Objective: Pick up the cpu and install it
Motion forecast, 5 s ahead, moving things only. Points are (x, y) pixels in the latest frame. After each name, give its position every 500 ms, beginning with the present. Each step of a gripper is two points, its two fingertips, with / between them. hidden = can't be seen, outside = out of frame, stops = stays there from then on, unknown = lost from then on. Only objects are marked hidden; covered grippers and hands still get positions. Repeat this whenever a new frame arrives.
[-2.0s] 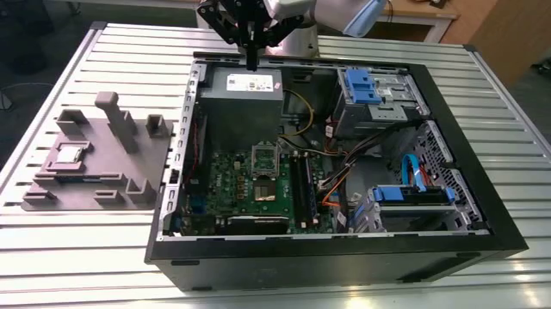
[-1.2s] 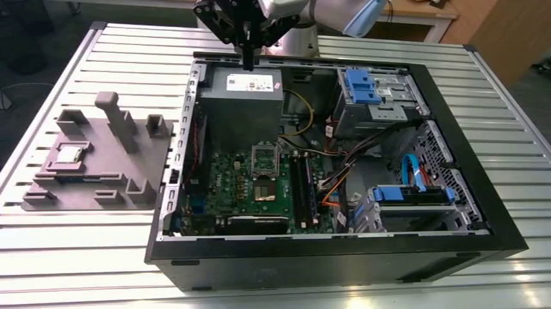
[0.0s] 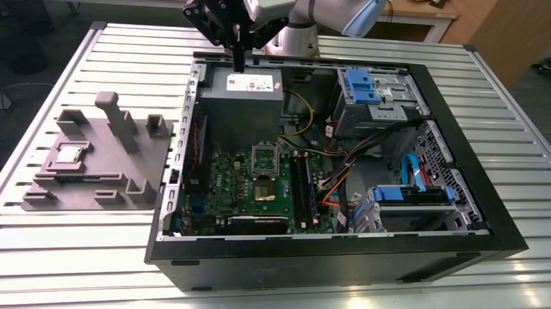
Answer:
gripper: (242, 72)/(241, 72) (240, 72)/(240, 72) (238, 73)/(238, 73) (237, 73)/(237, 73) (237, 73)/(237, 73) (231, 74)/(231, 74) (230, 74)/(230, 74) (229, 74)/(229, 74) (226, 74)/(226, 74) stops

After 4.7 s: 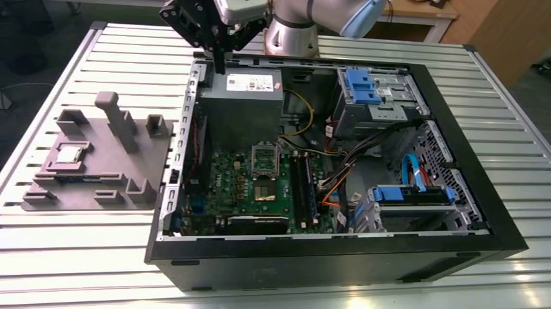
gripper: (223, 74)/(223, 74) (223, 74)/(222, 74) (216, 74)/(216, 74) (215, 74)/(214, 74) (213, 74)/(213, 74) (212, 74)/(211, 74) (210, 74)/(210, 74) (210, 75)/(210, 75) (203, 76)/(203, 76) stops

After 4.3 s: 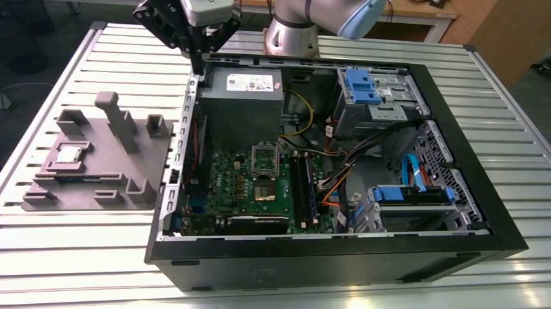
gripper: (202, 76)/(202, 76) (202, 76)/(202, 76) (201, 76)/(201, 76) (199, 76)/(199, 76) (197, 76)/(197, 76) (195, 76)/(195, 76) (194, 76)/(194, 76) stops

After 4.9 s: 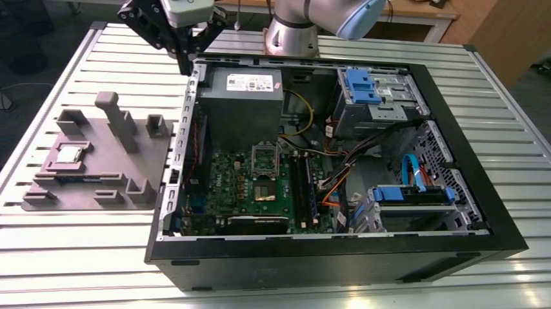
gripper: (191, 76)/(191, 76) (190, 77)/(189, 77) (185, 78)/(185, 78) (183, 78)/(183, 78) (183, 78)/(183, 78) (182, 78)/(182, 78) stops

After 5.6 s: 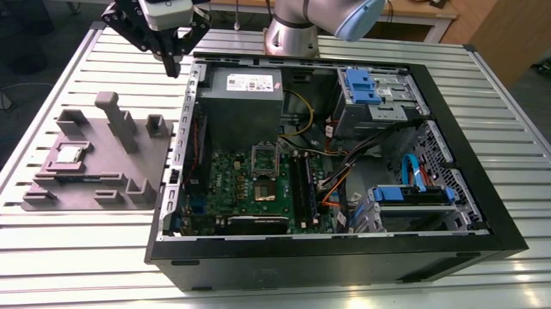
gripper: (177, 79)/(177, 79) (177, 79)/(176, 79) (176, 79)/(176, 79) (175, 79)/(175, 79) (174, 79)/(174, 79) (174, 79)/(173, 79) (168, 80)/(168, 80) (167, 80)/(167, 80) (165, 80)/(165, 80) stops

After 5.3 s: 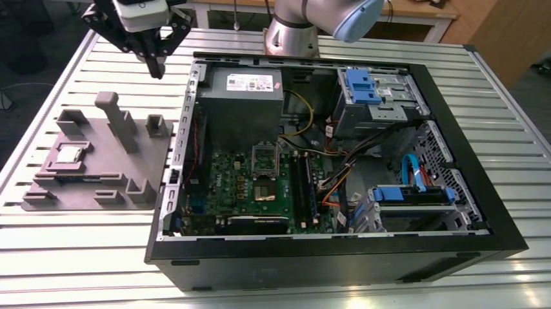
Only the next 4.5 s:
gripper: (162, 80)/(162, 80) (160, 80)/(160, 80) (159, 80)/(159, 80) (159, 80)/(158, 80) (157, 83)/(157, 83) (155, 83)/(155, 83) (154, 83)/(154, 83) (153, 83)/(153, 83) (150, 83)/(150, 83) (147, 83)/(147, 83)

